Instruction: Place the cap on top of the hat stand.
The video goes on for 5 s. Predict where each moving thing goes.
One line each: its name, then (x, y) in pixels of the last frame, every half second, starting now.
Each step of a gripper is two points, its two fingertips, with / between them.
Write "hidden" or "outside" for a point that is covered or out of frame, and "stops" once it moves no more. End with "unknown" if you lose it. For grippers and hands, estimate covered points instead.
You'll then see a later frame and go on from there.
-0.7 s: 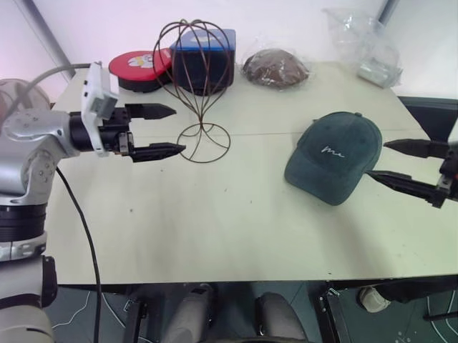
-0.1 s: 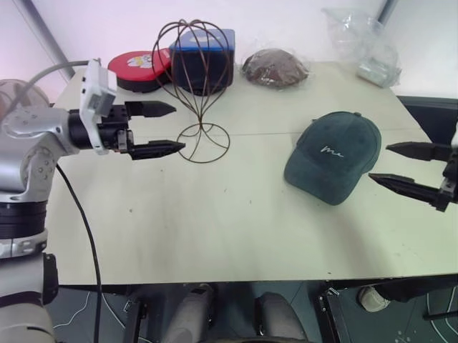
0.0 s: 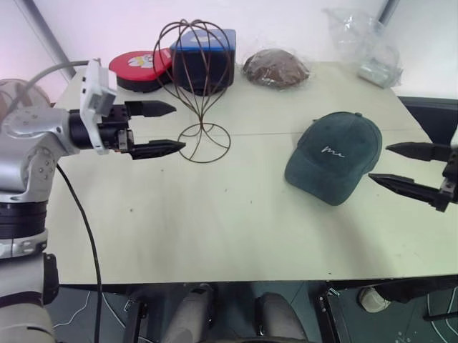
dark green baseball cap: (333, 156) (333, 156) (333, 156) (333, 156) (333, 156) (333, 156) (334, 156) (334, 154) (336, 142) (347, 119) (320, 55)
left gripper: (177, 109)/(186, 144) (183, 117)/(192, 151) (187, 123)/(197, 156) (191, 127)/(200, 159) (191, 131)/(201, 164) (188, 133)/(199, 166) (186, 133)/(199, 167) (186, 132)/(199, 165) (185, 131)/(199, 164) (185, 131)/(198, 164) (175, 133)/(190, 161)
right gripper: (386, 147)/(368, 174) (384, 152)/(365, 179) (372, 159)/(351, 184) (352, 178)/(328, 197) (343, 195)/(321, 210) (340, 192)/(319, 206) (345, 185)/(325, 200) (349, 185)/(336, 195) (353, 178)/(351, 182) (371, 154)/(367, 159) (353, 95)/(349, 100)

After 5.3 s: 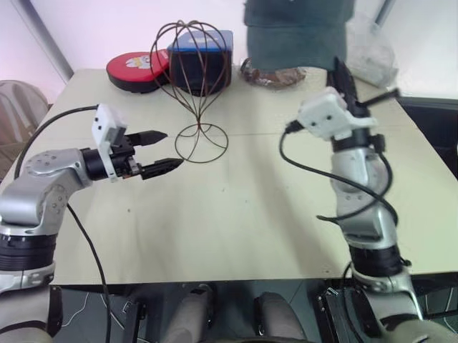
dark green baseball cap: (298, 16) (242, 5) (220, 2) (202, 0) (170, 11) (178, 46) (167, 56) (172, 66) (178, 74) stops
left gripper: (168, 135)/(184, 160) (156, 137)/(174, 160) (152, 136)/(171, 157) (151, 133)/(170, 154) (150, 135)/(168, 155) (145, 135)/(165, 156) (145, 138)/(164, 159) (147, 141)/(165, 162) (144, 140)/(162, 161) (136, 127)/(155, 152) (129, 114)/(147, 142)
right gripper: (336, 57)/(333, 62) (280, 33)/(276, 38) (263, 19)/(260, 23) (254, 0)/(250, 2) (222, 39)/(220, 44) (233, 83)/(231, 88) (226, 89)/(224, 94) (221, 101)/(219, 106) (224, 109)/(222, 114) (262, 95)/(251, 112) (300, 81)/(280, 111)

